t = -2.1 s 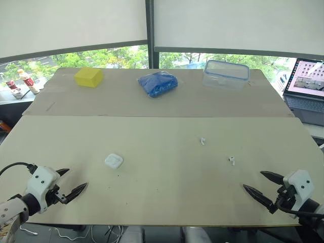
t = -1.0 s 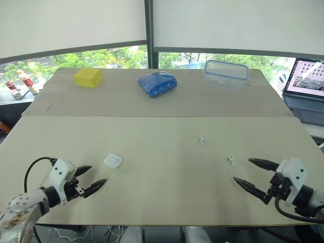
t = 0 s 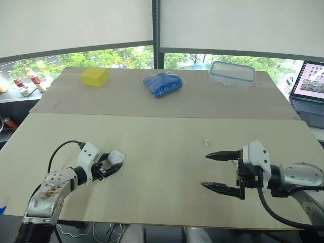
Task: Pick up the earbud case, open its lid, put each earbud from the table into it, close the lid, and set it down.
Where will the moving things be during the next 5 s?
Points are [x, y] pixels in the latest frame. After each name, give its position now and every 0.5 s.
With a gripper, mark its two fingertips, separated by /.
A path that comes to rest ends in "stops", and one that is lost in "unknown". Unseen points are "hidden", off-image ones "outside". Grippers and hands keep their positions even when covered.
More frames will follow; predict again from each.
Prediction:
white earbud case: [116, 157] [159, 160] [184, 156] [188, 154] [189, 152] [192, 156] [193, 166] [193, 167] [186, 165] [183, 164] [182, 164]
left gripper: [111, 154]/[123, 163] [157, 153]/[164, 168] [183, 147]/[186, 167] [187, 144]/[189, 165] [181, 145]/[183, 168] [176, 150]/[179, 174] [188, 153]/[188, 177] [189, 161]/[191, 173] [182, 162]/[186, 171] [179, 161]/[184, 170] [178, 162]/[184, 170]
right gripper: [205, 156]/[200, 183] [201, 153]/[192, 174] [193, 157]/[181, 169] [189, 158]/[182, 163] [190, 157]/[185, 162] [194, 158]/[190, 165] [197, 164]/[194, 174] [197, 165]/[195, 175] [203, 154]/[201, 177] [196, 147]/[193, 173] [189, 141]/[183, 167]

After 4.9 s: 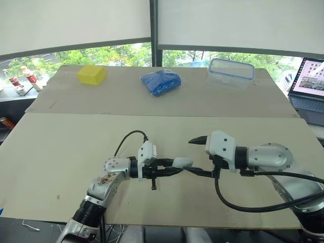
white earbud case: [182, 164] [183, 164] [170, 154] [148, 141] [151, 142] [153, 144] [156, 146] [157, 150] [159, 153] [161, 156] [162, 159]
white earbud: hidden [206, 141] [208, 142] [204, 141] hidden hidden hidden hidden [234, 190] [236, 191] [238, 193]
left gripper: [178, 161]/[184, 170] [179, 164]/[184, 173] [167, 156]/[172, 162] [145, 145]/[152, 148] [148, 146]/[155, 149] [150, 147]/[157, 150] [153, 149]/[159, 152] [154, 153]/[160, 157] [155, 157]/[162, 162] [157, 160]/[164, 165] [159, 162]/[165, 168]
right gripper: [188, 142]/[183, 168] [191, 137]/[185, 162] [223, 140]/[210, 161] [275, 180]/[252, 190] [251, 165]/[234, 172] [227, 151]/[216, 154] [210, 143]/[204, 146] [221, 167]/[218, 172] [229, 186]/[230, 194] [232, 187]/[233, 198] [234, 187]/[237, 201]

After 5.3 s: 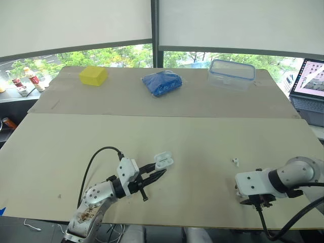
white earbud case: [164, 160] [165, 161] [167, 158] [168, 158] [168, 161] [170, 163] [171, 164] [172, 164] [173, 152] [174, 139] [175, 134]
white earbud: [239, 193] hidden [236, 180] [240, 189] [242, 195] [241, 196] [241, 196] [240, 196] [215, 164] [188, 133] [179, 129]
left gripper: [160, 164]/[167, 170] [161, 164]/[167, 170] [164, 161]/[170, 166] [164, 161]/[171, 166] [164, 164]/[171, 170] [167, 166]/[173, 172] [168, 167]/[174, 172] [168, 167]/[174, 173] [170, 155]/[176, 160] [171, 143]/[178, 146] [172, 138]/[179, 142]
right gripper: [235, 187]/[239, 203] [237, 191]/[238, 199] [234, 182]/[234, 189] [236, 185]/[234, 193] [241, 186]/[240, 199] [241, 186]/[242, 201] [239, 188]/[240, 201] [238, 191]/[238, 198] [213, 161]/[210, 167] [186, 130]/[181, 135] [178, 127]/[174, 131]

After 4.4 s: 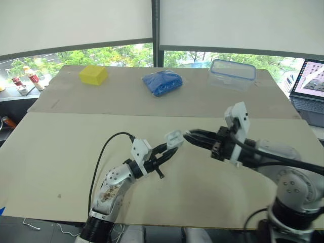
white earbud case: [174, 140] [175, 135] [175, 130] [175, 130] [174, 131] [171, 131] [167, 131] [165, 134] [165, 139] [166, 140] [166, 143]
white earbud: [189, 133] [181, 130] [172, 127] [172, 128] [173, 129] [181, 132] [190, 135] [202, 150] [235, 190] [244, 202] [245, 204]
left gripper: [171, 144]/[178, 147] [172, 139]/[178, 143] [172, 135]/[179, 138] [172, 135]/[178, 138] [171, 135]/[178, 139] [168, 135]/[175, 139] [165, 135]/[172, 138] [162, 137]/[169, 141] [162, 142]/[169, 146] [163, 143]/[170, 148] [162, 146]/[169, 151]
right gripper: [188, 131]/[183, 136] [180, 128]/[175, 132] [172, 125]/[168, 128] [171, 126]/[167, 128] [172, 127]/[168, 129] [181, 130]/[176, 133] [189, 133]/[184, 137] [202, 148]/[197, 152] [232, 186]/[230, 193] [241, 194]/[239, 207] [246, 189]/[246, 210]

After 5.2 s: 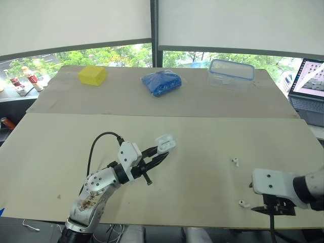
white earbud case: [166, 144] [169, 146] [171, 148] [172, 149] [175, 144] [179, 134] [179, 125] [179, 123] [174, 127] [169, 132] [167, 135]
white earbud: [245, 204] [245, 204] [245, 204] hidden hidden [195, 135] hidden hidden hidden [165, 137] [165, 138]
left gripper: [162, 147]/[169, 152] [166, 150]/[172, 155] [167, 151]/[174, 156] [169, 152]/[175, 157] [171, 148]/[178, 153] [176, 138]/[183, 142] [177, 129]/[184, 132] [176, 128]/[183, 132] [171, 132]/[178, 136] [166, 136]/[173, 140] [164, 139]/[171, 143]
right gripper: [249, 186]/[251, 209] [243, 194]/[242, 213] [241, 197]/[242, 212] [239, 202]/[239, 209] [225, 175]/[224, 182] [194, 133]/[190, 138] [179, 112]/[174, 114] [177, 118]/[172, 120] [214, 140]/[206, 144] [252, 163]/[240, 167] [271, 171]/[251, 176]

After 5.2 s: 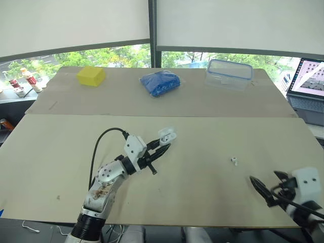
white earbud case: [168, 136] [170, 139] [170, 140] [170, 143] [170, 151] [170, 152] [171, 153] stops
white earbud: [166, 139] [168, 142] [168, 143] [168, 146] [168, 154] [168, 155] [169, 156] stops
white earbud: [234, 161] [236, 162] [234, 163] [232, 172] [254, 201] [254, 202] [254, 202] [254, 203] [254, 203] [252, 200] [249, 195]
left gripper: [164, 140]/[171, 144] [167, 142]/[173, 146] [167, 143]/[174, 148] [167, 146]/[174, 151] [166, 154]/[173, 159] [167, 155]/[174, 160] [168, 156]/[175, 161] stops
right gripper: [273, 171]/[250, 176] [249, 157]/[229, 160] [235, 160]/[225, 161] [231, 170]/[226, 173] [248, 197]/[250, 205] [249, 197]/[251, 206] [250, 196]/[253, 207] [251, 195]/[255, 209] [251, 199]/[252, 207] [249, 197]/[249, 203] [246, 192]/[246, 197]

